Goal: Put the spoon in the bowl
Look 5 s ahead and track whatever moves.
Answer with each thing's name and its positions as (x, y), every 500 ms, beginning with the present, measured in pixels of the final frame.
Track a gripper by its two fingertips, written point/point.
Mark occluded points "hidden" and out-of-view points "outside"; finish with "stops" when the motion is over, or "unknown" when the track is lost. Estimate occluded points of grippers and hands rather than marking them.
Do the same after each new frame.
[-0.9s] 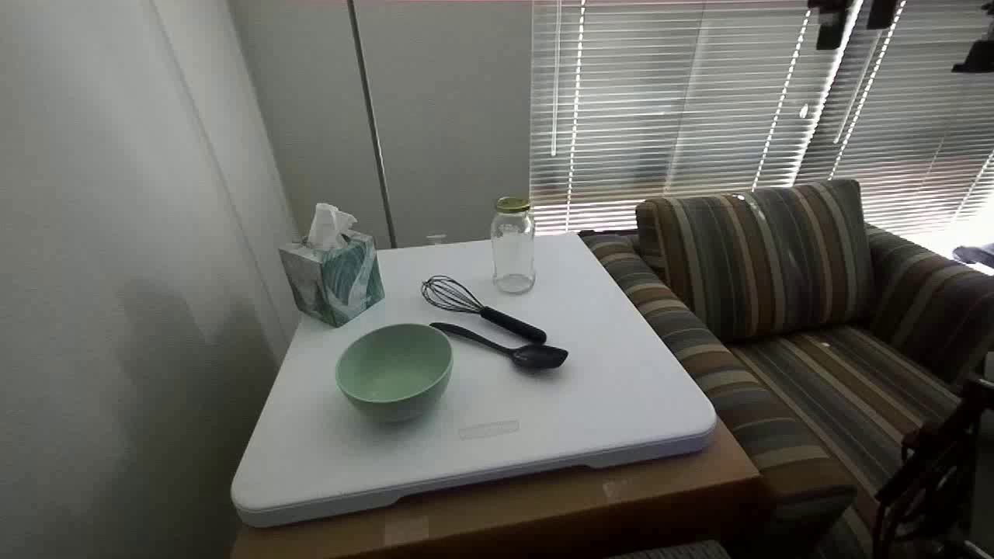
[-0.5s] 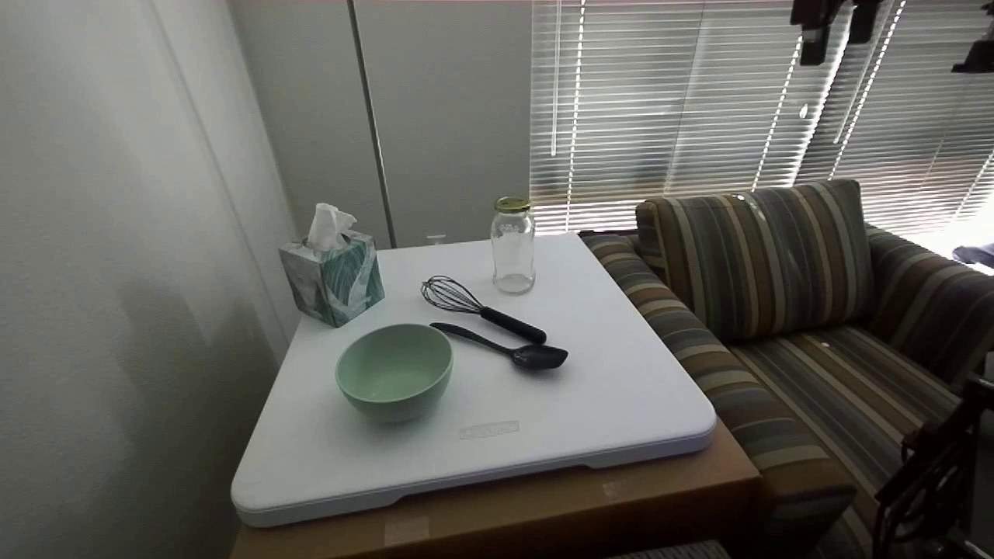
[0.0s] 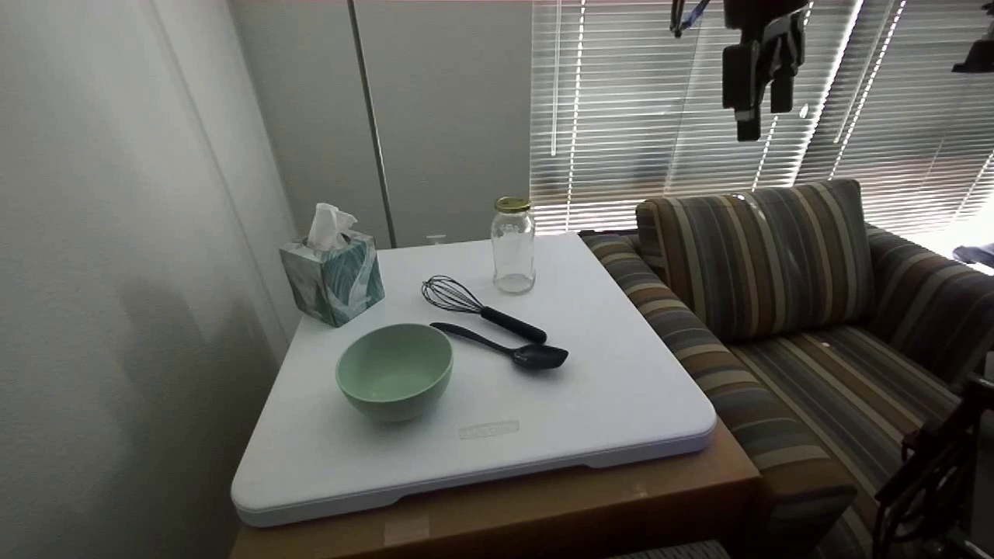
black serving spoon: (503, 346) (503, 346) (503, 346) (503, 346) (503, 346) (503, 346) (503, 346) (503, 346) (506, 341) (497, 341) (450, 310)
gripper: (777, 108)/(749, 135) (690, 160)/(670, 188) (617, 227)/(609, 254) (601, 239)/(594, 266) (545, 287)/(528, 316) (509, 312)/(488, 341) (496, 334)/(474, 365) (495, 329)/(478, 353) (490, 332)/(484, 340) (481, 338)/(477, 342) (436, 303)/(432, 308)

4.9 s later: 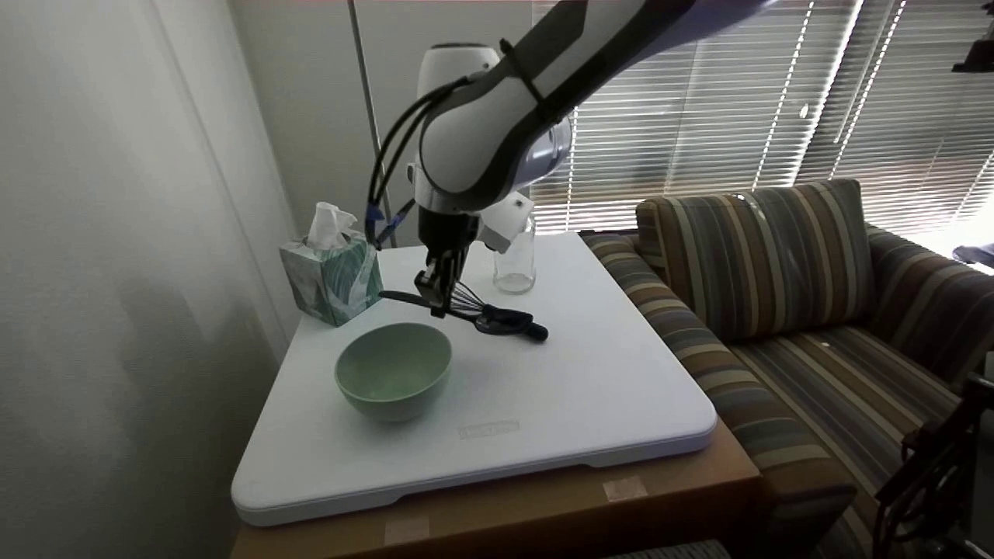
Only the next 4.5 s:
black serving spoon: (460, 314) (388, 287) (360, 309) (368, 340) (361, 341) (354, 340) (358, 345) stops
gripper: (443, 311)/(440, 316) (371, 278)/(368, 283) (341, 303)/(337, 307) (352, 335)/(347, 340) (328, 336)/(323, 341) (333, 333)/(329, 338) (339, 327)/(328, 339) (342, 303)/(317, 331) (392, 252)/(368, 279) (401, 254)/(379, 282)

